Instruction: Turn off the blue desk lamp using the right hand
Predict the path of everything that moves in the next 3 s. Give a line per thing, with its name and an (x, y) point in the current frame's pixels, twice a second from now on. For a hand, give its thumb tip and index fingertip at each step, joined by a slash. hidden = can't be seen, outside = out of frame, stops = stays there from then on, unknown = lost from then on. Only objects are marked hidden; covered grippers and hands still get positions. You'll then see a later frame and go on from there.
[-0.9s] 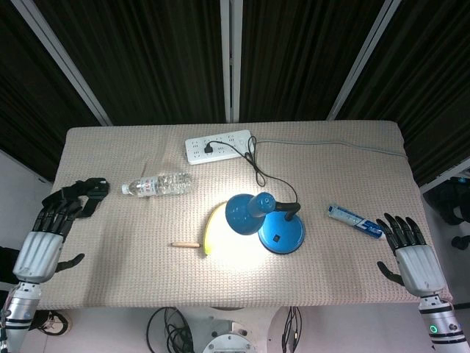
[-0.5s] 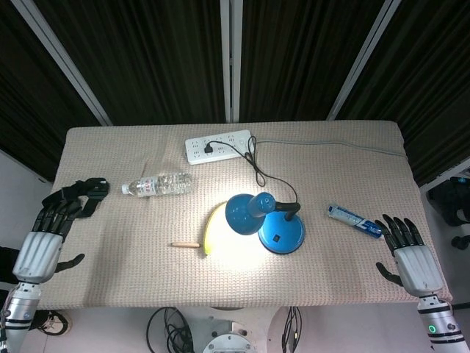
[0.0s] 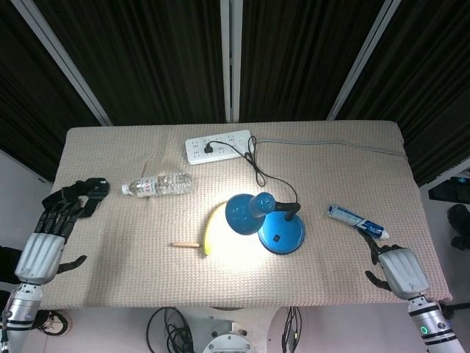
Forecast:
right robot hand: (367, 272)/(358, 229) (330, 276)/(312, 247) (304, 269)/(285, 243) (293, 264)/(275, 239) (295, 263)/(276, 236) (295, 263)/(276, 237) (308, 260)/(290, 233)

